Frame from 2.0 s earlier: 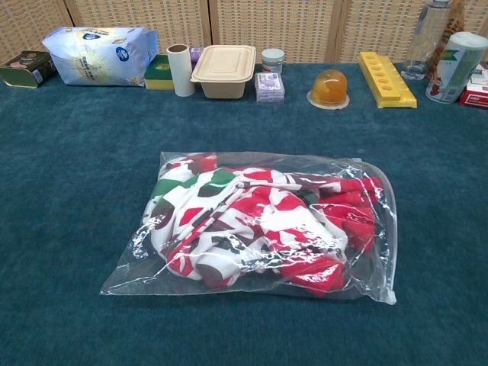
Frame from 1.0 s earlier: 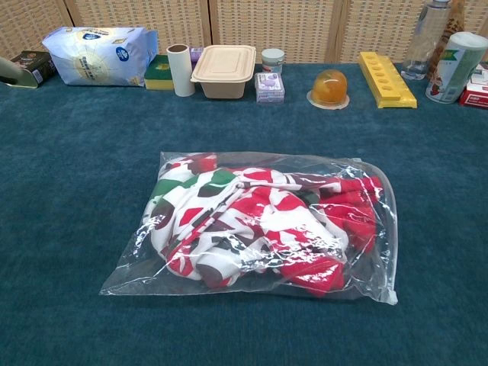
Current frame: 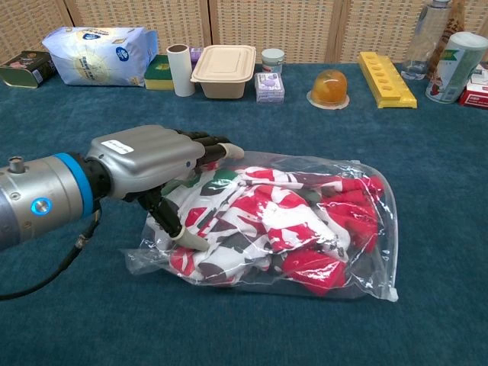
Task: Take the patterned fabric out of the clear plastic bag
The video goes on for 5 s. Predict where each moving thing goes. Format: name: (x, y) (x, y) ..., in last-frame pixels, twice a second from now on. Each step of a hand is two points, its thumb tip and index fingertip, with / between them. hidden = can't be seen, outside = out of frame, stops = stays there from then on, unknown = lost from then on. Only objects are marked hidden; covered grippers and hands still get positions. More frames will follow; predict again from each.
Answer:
clear plastic zip bag: (267, 226) (271, 188) (268, 186) (268, 186) (266, 185) (257, 179) (259, 128) (265, 101) (313, 137) (333, 155) (340, 164)
red, white and green patterned fabric: (266, 223) (271, 183) (270, 180) (270, 180) (268, 179) (263, 175) (264, 122) (267, 93) (316, 128) (340, 146) (347, 156)
left robot hand: (208, 246)/(243, 154) (206, 160)/(239, 82) (192, 144)/(241, 65) (213, 169)/(281, 99) (261, 192)/(325, 136) (275, 184)/(306, 143) (278, 108)/(270, 79) (278, 63)/(250, 37) (317, 115)/(281, 85) (344, 131)/(307, 99) (352, 137)/(312, 105)

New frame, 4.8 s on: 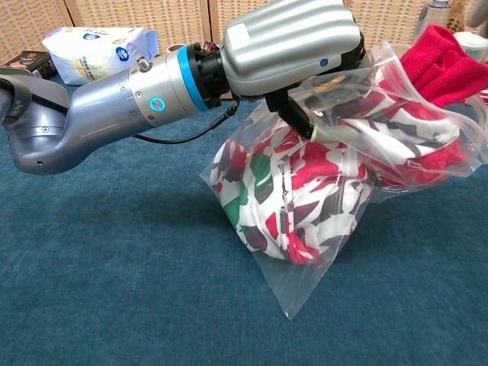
clear plastic zip bag: (337, 160) (344, 171) (335, 160) (326, 154) (325, 153) (327, 154) (329, 152) (343, 168) (333, 153) (343, 187) (346, 188)
red, white and green patterned fabric: (345, 151) (350, 163) (343, 154) (333, 149) (331, 148) (333, 149) (336, 151) (348, 166) (339, 166) (343, 187) (347, 188)
left robot hand: (348, 135)/(309, 103) (357, 141)/(317, 107) (350, 132)/(311, 100) (342, 129)/(304, 95) (342, 126)/(305, 92) (348, 124)/(311, 91) (344, 122)/(321, 90) (326, 129)/(352, 72) (305, 84)/(335, 11) (197, 88)/(244, 10) (210, 126)/(245, 73)
right robot hand: (486, 76)/(469, 24) (484, 99)/(432, 48) (471, 98)/(450, 65) (469, 94)/(453, 65) (480, 78)/(447, 41) (486, 66)/(407, 23) (456, 84)/(411, 57) (445, 95)/(421, 75) (444, 115)/(422, 85) (456, 136)/(431, 108) (462, 139)/(438, 114)

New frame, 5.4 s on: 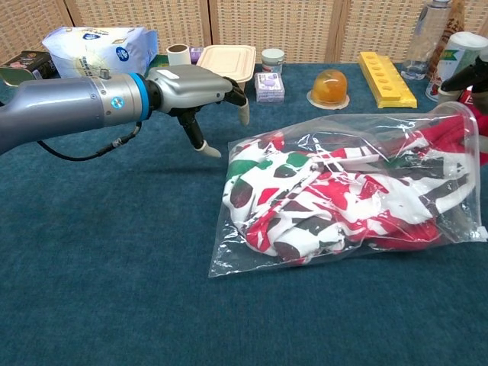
clear plastic zip bag: (349, 189) (348, 187) (345, 185) (342, 188) (328, 185) (275, 162) (159, 143) (114, 147) (129, 167) (132, 172) (131, 172)
red, white and green patterned fabric: (351, 189) (353, 188) (355, 188) (355, 188) (352, 182) (354, 152) (382, 140) (389, 141) (383, 169) (381, 175) (381, 175)
left robot hand: (220, 156)/(246, 124) (235, 150)/(249, 132) (241, 141)/(246, 136) (236, 142)/(238, 136) (217, 138)/(216, 135) (161, 114)/(160, 109) (55, 79)/(55, 73) (6, 89)/(8, 77) (5, 109)/(25, 51) outside outside
right robot hand: (467, 142)/(445, 118) (471, 141)/(453, 118) (474, 139)/(460, 116) (476, 138)/(461, 116) (480, 135)/(465, 114) outside outside outside outside outside outside

